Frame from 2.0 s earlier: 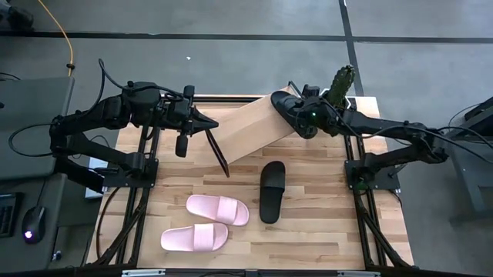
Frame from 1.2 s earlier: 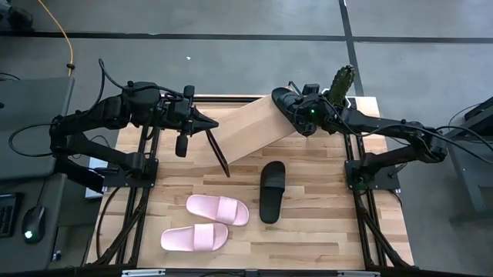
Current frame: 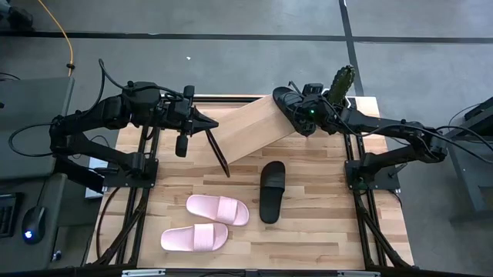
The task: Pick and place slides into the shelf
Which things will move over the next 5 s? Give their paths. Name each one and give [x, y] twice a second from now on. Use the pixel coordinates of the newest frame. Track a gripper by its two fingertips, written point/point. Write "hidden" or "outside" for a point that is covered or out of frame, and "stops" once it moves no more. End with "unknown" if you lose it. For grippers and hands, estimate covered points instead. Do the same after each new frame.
robot's left gripper: [218, 125]/[218, 125] [218, 125]/[218, 125] [218, 126]/[218, 126] [218, 127]/[218, 127] [226, 132]/[226, 132] stops
robot's right gripper: [298, 101]/[299, 96] [296, 107]/[298, 100] [293, 109]/[295, 102] [287, 132]/[289, 124] [284, 155]/[285, 147] [277, 179]/[277, 171] [276, 186]/[276, 178] [269, 200]/[269, 192] [269, 201]/[269, 193] [269, 208]/[270, 200] [270, 205]/[270, 198]

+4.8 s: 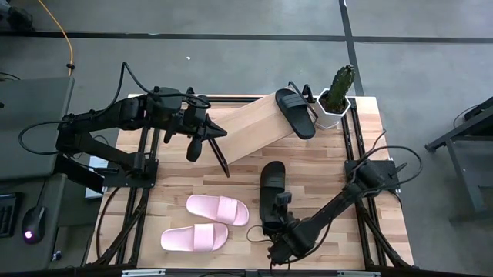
black slide sandal: [272, 192] [272, 192] [272, 192] [272, 192] [272, 192] [272, 192] [272, 192] [272, 193] [275, 197] [281, 198] [287, 195]
robot's right gripper: [270, 208]/[270, 201] [268, 202]/[269, 195] [272, 195]/[272, 189] [273, 189]/[274, 183] [273, 184]/[274, 177] [273, 183]/[274, 180] [273, 182]/[273, 182] [274, 183]/[274, 182] [277, 186]/[277, 186] [283, 186]/[283, 186] [288, 186]/[288, 186]

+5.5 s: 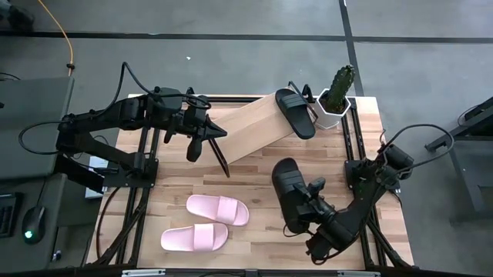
black slide sandal: [292, 195] [297, 207] [300, 207] [299, 184] [296, 164] [284, 149] [273, 134] [266, 129] [270, 124] stops
robot's right gripper: [294, 185]/[294, 185] [300, 196]/[300, 196] [302, 194]/[302, 194] [303, 173]/[303, 173] [298, 149]/[298, 149] [284, 133]/[284, 133] [274, 119]/[274, 119] [263, 114]/[263, 114] [267, 112]/[267, 112] [270, 111]/[270, 111] [274, 111]/[274, 111]

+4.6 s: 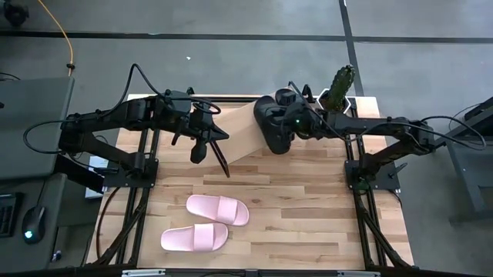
robot's left gripper: [228, 137]/[228, 137] [228, 137]/[228, 137] [228, 138]/[228, 138] [227, 138]/[227, 138] [227, 138]/[227, 138] [227, 138]/[227, 138] [227, 138]/[227, 138] [227, 138]/[227, 138] [227, 140]/[227, 140] [216, 155]/[216, 155] [210, 176]/[210, 176]
robot's right gripper: [272, 111]/[272, 111] [274, 110]/[274, 110] [275, 107]/[275, 107] [280, 108]/[280, 107] [284, 111]/[284, 104] [281, 110]/[282, 101] [281, 112]/[282, 102] [276, 123]/[277, 114] [269, 138]/[270, 128] [268, 155]/[267, 144] [268, 168]/[267, 158]

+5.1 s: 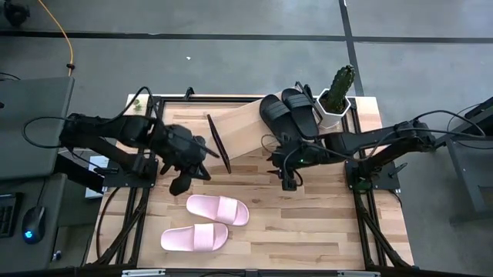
robot's left gripper: [209, 179]/[209, 179] [217, 193]/[217, 193] [221, 201]/[221, 201] [215, 211]/[215, 211] [212, 208]/[212, 208] [208, 209]/[208, 209] [208, 210]/[208, 210] [209, 203]/[210, 209] [211, 203]/[213, 210] [217, 211]/[219, 217] [221, 211]/[223, 217]
robot's right gripper: [267, 172]/[267, 161] [265, 183]/[264, 173] stops

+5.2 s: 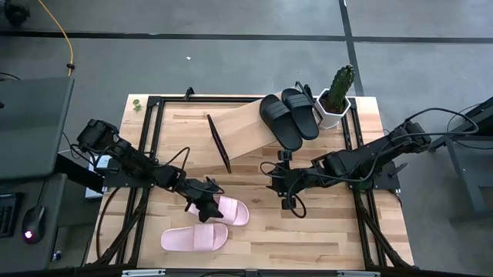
pink slide sandal: [218, 209] [220, 211] [220, 211] [220, 211] [220, 211] [224, 214] [232, 216] [238, 218] [240, 219] stops
robot's left gripper: [221, 211]/[223, 217] [222, 213]/[222, 214] [222, 213]/[222, 215] [222, 213]/[222, 215] [222, 213]/[222, 214] [225, 218]/[225, 219] [229, 222]/[229, 223] [236, 224]/[236, 225] [243, 220]/[242, 221] [241, 222]/[240, 223] [238, 226]/[238, 227]
robot's right gripper: [266, 186]/[265, 175] [266, 186]/[265, 175] [266, 186]/[265, 175] [266, 185]/[265, 175] [266, 185]/[265, 175] [265, 185]/[264, 174] [266, 187]/[265, 177] [275, 196]/[274, 186] [284, 202]/[284, 194] [282, 213]/[283, 208] [279, 229]/[280, 225]

